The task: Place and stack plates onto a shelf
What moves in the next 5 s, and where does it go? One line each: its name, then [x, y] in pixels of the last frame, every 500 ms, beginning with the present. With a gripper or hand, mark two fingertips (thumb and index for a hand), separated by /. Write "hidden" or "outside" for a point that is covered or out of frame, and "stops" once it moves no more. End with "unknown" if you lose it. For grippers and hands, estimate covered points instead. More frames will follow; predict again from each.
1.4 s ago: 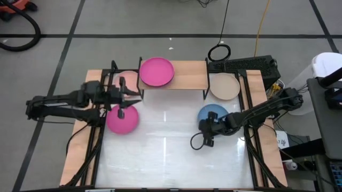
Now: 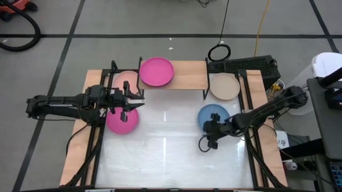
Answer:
blue plate: [214, 118] [212, 118] [209, 117] [195, 116] [189, 88] [190, 71] stops
robot's left gripper: [145, 98]/[145, 103] [145, 98]/[145, 103] [145, 98]/[144, 103] [145, 98]/[144, 103] [145, 98]/[144, 103] [145, 98]/[144, 102] [145, 98]/[144, 103] [145, 98]/[144, 103] [145, 98]/[144, 103] [145, 98]/[144, 103] [141, 111]/[142, 115]
robot's right gripper: [203, 135]/[204, 130] [205, 134]/[206, 129] [205, 132]/[205, 131] [194, 135]/[194, 135] [184, 104]/[184, 104] [185, 85]/[185, 85] [184, 86]/[184, 86] [186, 86]/[186, 85] [185, 87]/[187, 83] [183, 92]/[185, 85] [186, 95]/[189, 87]

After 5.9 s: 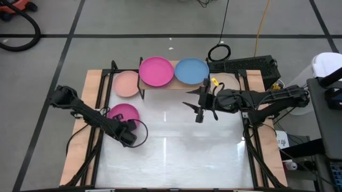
bright pink plate: [123, 118] [126, 120] [126, 119] [126, 119] [126, 119] [129, 120] [140, 115] [166, 92] [186, 70] [191, 70] [192, 70]
robot's left gripper: [127, 128]/[128, 132] [131, 131]/[132, 135] [125, 131]/[126, 135] [126, 131]/[127, 135] [129, 131]/[130, 136] [129, 131]/[129, 135] [136, 137]/[135, 137] [157, 104]/[157, 105] [175, 79]/[175, 79] [182, 82]/[181, 83] [181, 72]/[180, 79]
robot's right gripper: [183, 102]/[185, 94] [183, 102]/[185, 94] [183, 104]/[185, 96] [182, 105]/[184, 97] [182, 105]/[184, 97] [182, 105]/[184, 97] [182, 105]/[184, 97] [188, 111]/[190, 101] [198, 107]/[200, 97] [196, 108]/[198, 98] [196, 109]/[198, 99]

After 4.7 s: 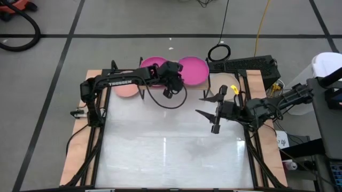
beige plate: [224, 86] [224, 86] [224, 86] [224, 86] [224, 86] [225, 86] [225, 84] [225, 82] [220, 69] [208, 58] [190, 63]
robot's left gripper: [183, 80]/[182, 83] [175, 64]/[174, 72] [133, 56]/[135, 66] [134, 76]/[137, 84] [139, 83]/[140, 90] stops
robot's right gripper: [196, 109]/[198, 99] [200, 94]/[206, 86] [205, 86]/[211, 79] [215, 90]/[218, 83] [215, 102]/[218, 97] [220, 98]/[224, 93] [220, 99]/[222, 96] [217, 92]/[217, 92] [215, 75]/[215, 75] [207, 67]/[207, 67] [188, 76]/[188, 76]

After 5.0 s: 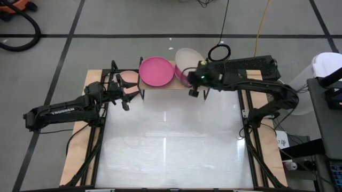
beige plate: [190, 63] [192, 60] [191, 70] stops
peach plate: [127, 84] [127, 84] [127, 84] [127, 84] [127, 84] [127, 84] [127, 84] [125, 82] [116, 76] [129, 63] [165, 62]
human hand: outside outside outside outside outside outside outside outside [293, 5]/[295, 8] [276, 12]/[279, 15] [248, 15]/[250, 18]
robot's left gripper: [139, 84]/[141, 91] [139, 84]/[141, 91] [139, 84]/[141, 91] [138, 84]/[140, 91] [130, 91]/[134, 97] [127, 93]/[130, 98] [127, 93]/[130, 98] [128, 97]/[128, 98] [124, 94]/[124, 94] [129, 76]/[130, 76] [163, 77]/[163, 77]
robot's right gripper: [188, 76]/[188, 76] [188, 76]/[189, 76] [190, 82]/[191, 80] [188, 84]/[190, 78] [185, 90]/[187, 82] [185, 94]/[186, 86] [185, 95]/[186, 88] [185, 95]/[186, 88] [185, 95]/[186, 88] [191, 93]/[194, 85] [211, 91]/[214, 81]

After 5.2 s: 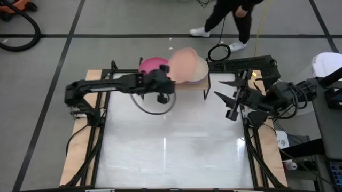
peach plate: [182, 66] [190, 72] [191, 68] stops
human hand: [236, 14]/[239, 17] [215, 8]/[217, 11] [192, 18]/[194, 21] [186, 28]/[188, 31] [159, 29]/[162, 32] [154, 34]/[157, 37] [156, 39]/[159, 42] [159, 43]/[162, 46] [161, 42]/[164, 45] stops
robot's left gripper: [174, 81]/[174, 81] [181, 84]/[180, 86] [182, 76]/[181, 78] [183, 73]/[182, 79] [166, 57]/[168, 67] [121, 66]/[122, 71] [121, 88]/[122, 91] [130, 101]/[130, 104] [132, 105]/[132, 108] stops
robot's right gripper: [215, 92]/[218, 83] [217, 96]/[220, 87] [216, 97]/[218, 88] [215, 98]/[218, 88] [217, 91]/[221, 82] [225, 98]/[227, 89] [221, 104]/[224, 96] [220, 108]/[222, 102] [217, 112]/[217, 112] [215, 109]/[215, 109] [216, 108]/[216, 107]

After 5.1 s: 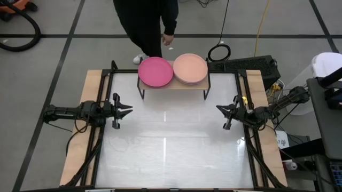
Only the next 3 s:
human hand: [162, 42]/[165, 45] [168, 40]/[171, 43] stops

